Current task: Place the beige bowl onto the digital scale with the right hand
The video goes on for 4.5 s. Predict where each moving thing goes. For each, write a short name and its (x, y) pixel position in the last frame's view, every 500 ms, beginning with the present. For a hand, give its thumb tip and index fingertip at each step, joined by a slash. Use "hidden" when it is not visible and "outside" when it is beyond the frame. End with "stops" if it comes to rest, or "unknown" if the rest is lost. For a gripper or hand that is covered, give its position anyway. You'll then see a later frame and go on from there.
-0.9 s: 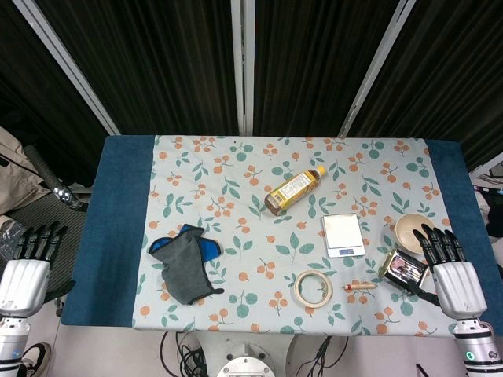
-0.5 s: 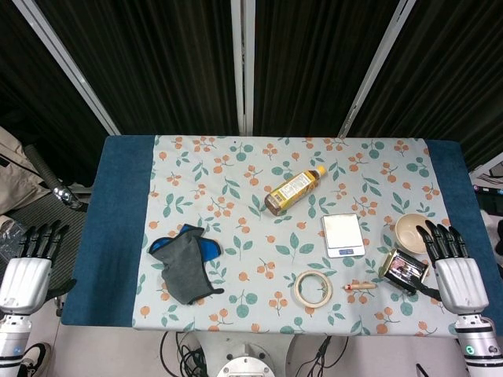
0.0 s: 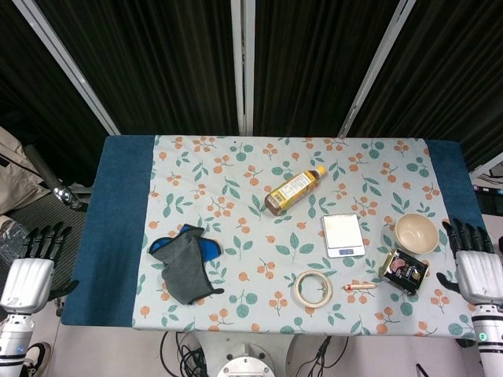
beige bowl: (417, 233) (417, 233) (416, 233) (415, 233) (414, 232) (408, 225) (373, 222) (348, 225) stops
left robot hand: (79, 281)/(71, 227) (79, 283)/(72, 229) (80, 282)/(75, 227) (81, 281)/(77, 226) (82, 281)/(77, 226) (80, 281)/(75, 226) (73, 283)/(67, 229) (68, 285)/(61, 230) (67, 285)/(59, 230) (66, 284)/(57, 230)
right robot hand: (437, 274)/(442, 222) (445, 262)/(450, 211) (428, 258)/(428, 208) (414, 255)/(410, 207) (408, 252)/(401, 207) (402, 246)/(396, 201) (371, 243)/(359, 199) (349, 246)/(332, 204) (346, 249)/(327, 203) (354, 248)/(336, 200)

